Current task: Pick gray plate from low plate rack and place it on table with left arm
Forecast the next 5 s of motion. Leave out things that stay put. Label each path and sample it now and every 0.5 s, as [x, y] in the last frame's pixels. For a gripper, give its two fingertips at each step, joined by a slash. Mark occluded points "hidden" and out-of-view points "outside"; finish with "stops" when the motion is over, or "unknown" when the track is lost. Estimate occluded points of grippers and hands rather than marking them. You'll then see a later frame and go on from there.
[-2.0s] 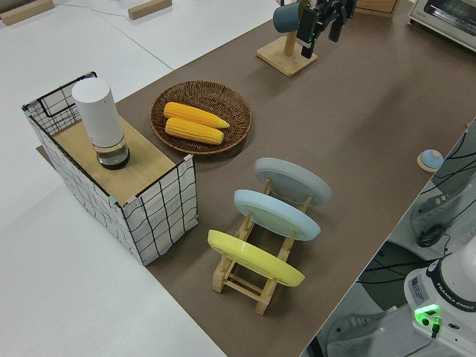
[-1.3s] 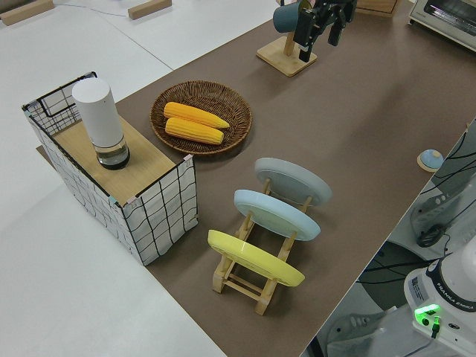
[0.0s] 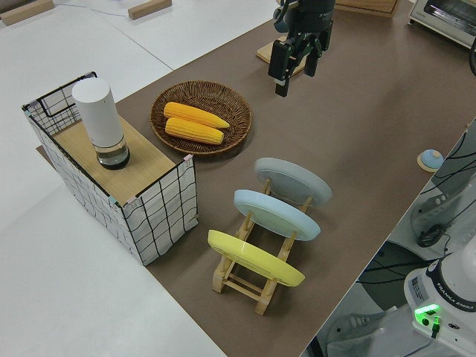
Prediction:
gray plate: [293, 182] [293, 182] [293, 182] [293, 182] [293, 182] [294, 180] [296, 178] [297, 174] [306, 156] [314, 138] [323, 120]
black robot gripper: [281, 94]/[309, 75] [280, 118]/[307, 99] [279, 141]/[305, 122] [276, 158]/[302, 138] [273, 176]/[299, 155] [278, 173]/[296, 158] [282, 171]/[293, 161] [287, 168]/[291, 162] [295, 149]/[299, 144] [303, 131]/[307, 126] [311, 113]/[315, 109]

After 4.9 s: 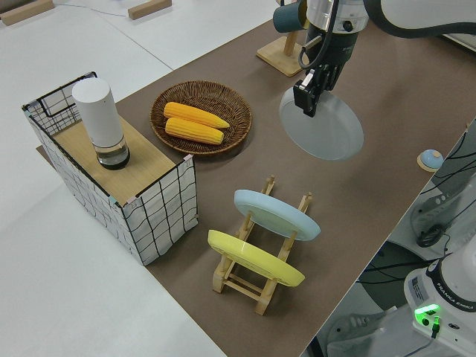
gray plate: [321, 123] [334, 106] [346, 91] [353, 89] hidden hidden hidden hidden hidden hidden hidden
black robot gripper: [309, 115]/[314, 111] [321, 102]/[325, 97] [332, 90]/[335, 85] [333, 93]/[336, 87] [332, 106]/[334, 100] [327, 126]/[330, 120] [325, 136]/[328, 130] [322, 146]/[325, 140] [318, 149]/[323, 141] [310, 140]/[322, 127] [303, 131]/[322, 114]

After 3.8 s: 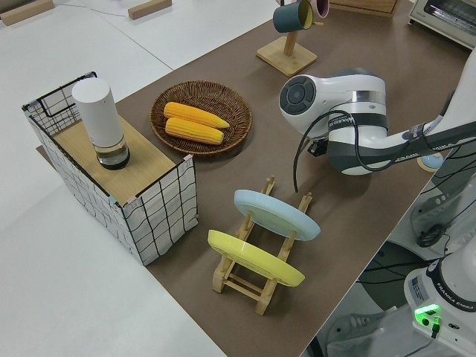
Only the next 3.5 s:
black robot gripper: [321, 152]/[324, 147] [313, 144]/[323, 133] [306, 135]/[322, 119] [299, 125]/[321, 104] [297, 99]/[321, 76] [296, 82]/[323, 59] [298, 74]/[328, 54] [300, 66]/[332, 50]

